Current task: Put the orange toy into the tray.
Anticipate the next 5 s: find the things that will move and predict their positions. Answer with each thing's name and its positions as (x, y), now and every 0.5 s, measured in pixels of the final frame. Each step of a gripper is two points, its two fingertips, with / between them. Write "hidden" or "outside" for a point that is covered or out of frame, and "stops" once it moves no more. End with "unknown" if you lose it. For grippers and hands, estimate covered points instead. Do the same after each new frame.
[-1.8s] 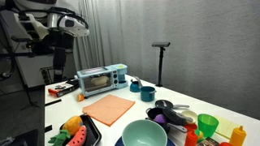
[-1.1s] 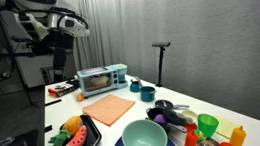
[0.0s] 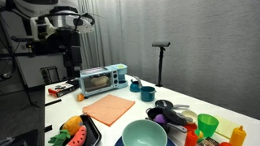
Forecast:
gripper: (77, 77)/(71, 77) (78, 82)/(66, 80) (77, 84)/(63, 81) (88, 80)/(75, 79) (89, 83)/(74, 82) (88, 87)/(73, 85) (90, 89)/(76, 87) (90, 89)/(76, 87) (90, 89)/(76, 87) (84, 95)/(71, 92) (79, 100)/(68, 97)

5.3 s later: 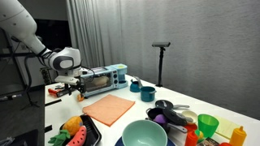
gripper: (82, 97)/(71, 95) (81, 97)/(69, 96) (78, 98)/(66, 98) (77, 98)/(65, 97) (78, 98)/(66, 97) (80, 96)/(69, 97) (82, 97)/(72, 98) (81, 99)/(75, 100) (82, 99)/(79, 100) (85, 98)/(77, 99) (82, 99)/(79, 100)

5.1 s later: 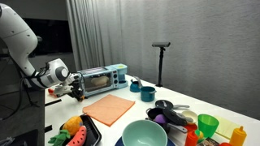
orange toy fruit: (80, 97) (79, 97) (78, 97) (79, 97) (79, 97) (79, 97) (79, 97) (79, 97) (79, 98) (82, 97) (85, 94)
gripper: (82, 100)/(79, 100) (81, 100)/(81, 100) (81, 100)/(77, 100) (81, 96)/(73, 95) (81, 97)/(74, 94) (80, 99)/(74, 95) (81, 99)/(75, 96) (81, 99)/(78, 97) (81, 98)/(80, 98) (84, 100)/(82, 100) (88, 97)/(85, 97)

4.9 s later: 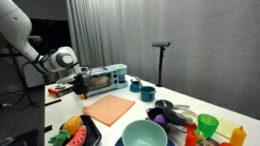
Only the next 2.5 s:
orange toy fruit: (84, 96) (88, 90) (87, 95) (84, 102) (84, 115) (85, 123)
gripper: (87, 98)/(84, 99) (90, 92)/(88, 92) (88, 98)/(87, 98) (84, 105)/(83, 105) (83, 122)/(83, 120) (87, 129)/(87, 126)

